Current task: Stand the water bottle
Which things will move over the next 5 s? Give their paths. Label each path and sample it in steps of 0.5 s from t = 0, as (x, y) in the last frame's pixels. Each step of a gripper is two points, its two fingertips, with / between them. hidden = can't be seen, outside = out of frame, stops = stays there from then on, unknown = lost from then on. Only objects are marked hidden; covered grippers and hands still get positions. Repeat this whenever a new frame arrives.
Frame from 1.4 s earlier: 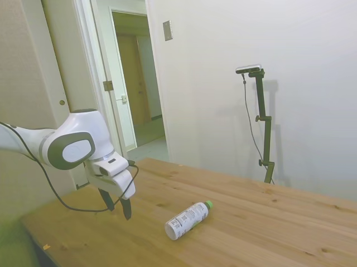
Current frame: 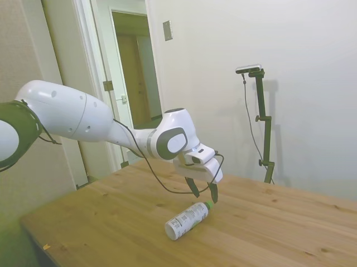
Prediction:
white bottle with green cap: (189, 220) (189, 220) (189, 220) (190, 217) (194, 200) (199, 183) (204, 179) (223, 167) (226, 175) (226, 177) (226, 178)
gripper: (215, 201)/(199, 195) (216, 211)/(200, 206) (217, 212)/(201, 206) (213, 210)/(204, 206) (209, 201)/(205, 199) (209, 165)/(206, 164) (214, 154)/(211, 153) (227, 147)/(224, 145) (228, 154)/(226, 152) (229, 156)/(226, 153) (224, 163)/(218, 158)

